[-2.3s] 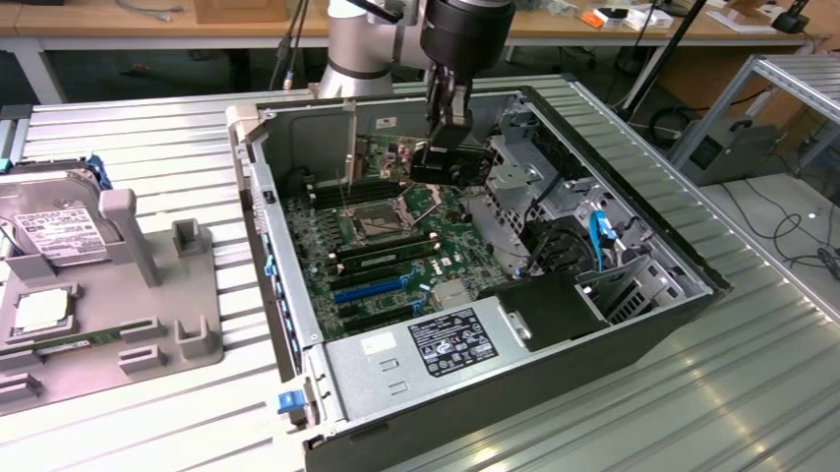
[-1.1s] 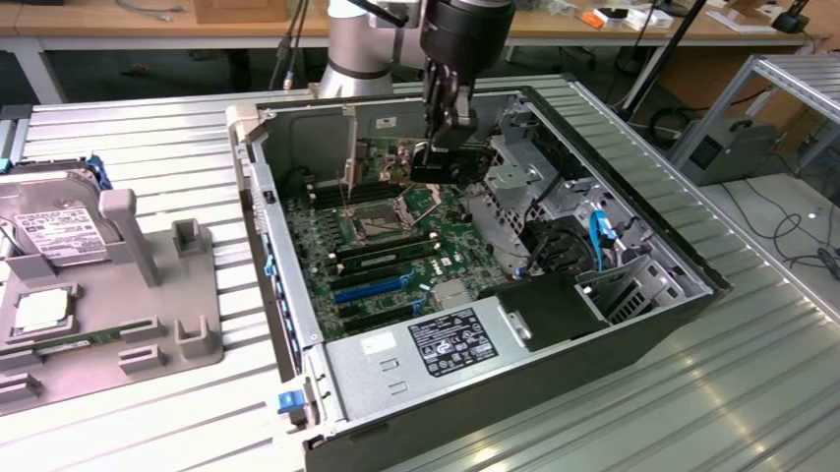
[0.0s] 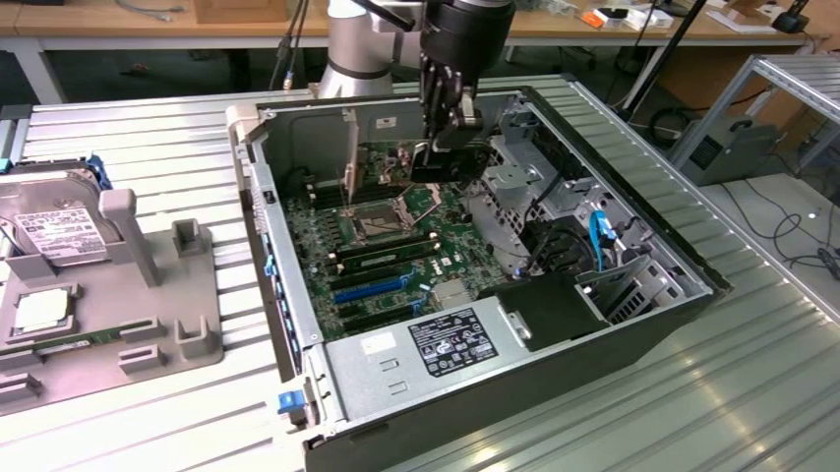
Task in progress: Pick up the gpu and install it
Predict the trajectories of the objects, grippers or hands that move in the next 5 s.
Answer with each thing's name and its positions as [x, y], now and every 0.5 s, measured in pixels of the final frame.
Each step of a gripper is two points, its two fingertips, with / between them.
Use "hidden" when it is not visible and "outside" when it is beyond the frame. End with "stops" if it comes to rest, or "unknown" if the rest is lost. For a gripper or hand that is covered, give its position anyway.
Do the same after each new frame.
graphics card with black cooler: [417, 161] [417, 162] [417, 164] [417, 165] [417, 167] [417, 168] [418, 170] [419, 174] [419, 177] [420, 180] [422, 184]
gripper: [429, 150]/[433, 161] [428, 150]/[433, 161] [428, 151]/[433, 161] [427, 151]/[434, 161] [427, 151]/[434, 161] [427, 152]/[433, 162] [427, 156]/[433, 166] [428, 159]/[434, 169] [429, 162]/[436, 172] stops

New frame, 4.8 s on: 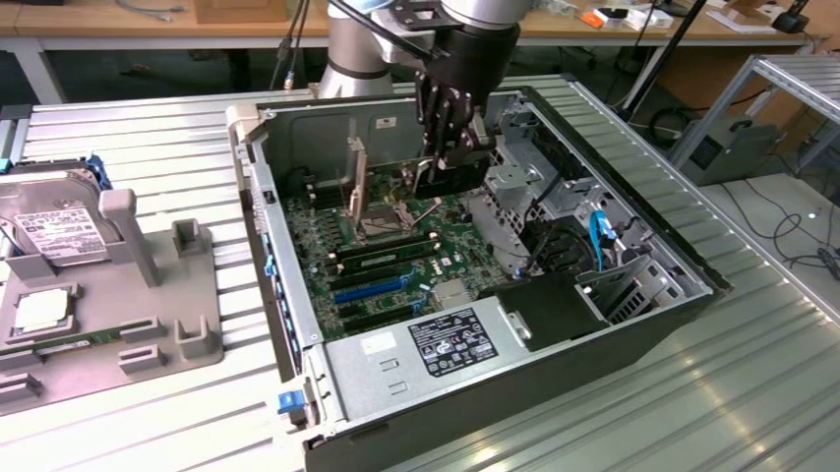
graphics card with black cooler: [421, 182] [422, 186] [423, 188] [424, 190] [423, 191] [423, 191] [423, 194] [422, 196] stops
gripper: [431, 167]/[437, 177] [431, 170]/[438, 180] [432, 173]/[439, 184] [432, 175]/[439, 186] [433, 176]/[439, 186] [432, 177]/[439, 187] [432, 178]/[438, 189] [431, 180]/[438, 191] stops

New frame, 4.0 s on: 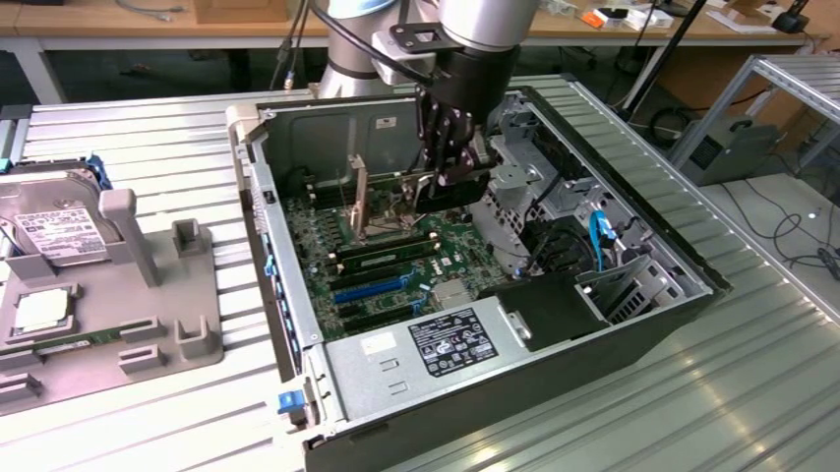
gripper: [431, 182]/[437, 192] [431, 184]/[437, 194] [431, 186]/[437, 196] [430, 188]/[437, 198] [430, 189]/[437, 200] [430, 191]/[437, 202] [430, 193]/[437, 204] stops

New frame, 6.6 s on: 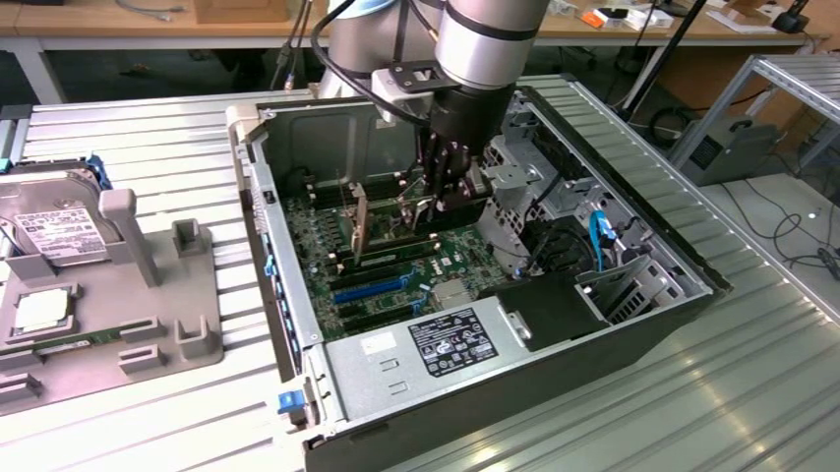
graphics card with black cooler: [420, 220] [419, 223] [418, 225] [417, 227] [417, 230] [417, 232] [417, 234] stops
gripper: [429, 205]/[435, 216] [427, 207]/[433, 218] [427, 209]/[433, 220] [427, 211]/[433, 222] [427, 213]/[433, 224] [427, 216]/[433, 226] [427, 217]/[433, 228] [427, 219]/[433, 230] stops

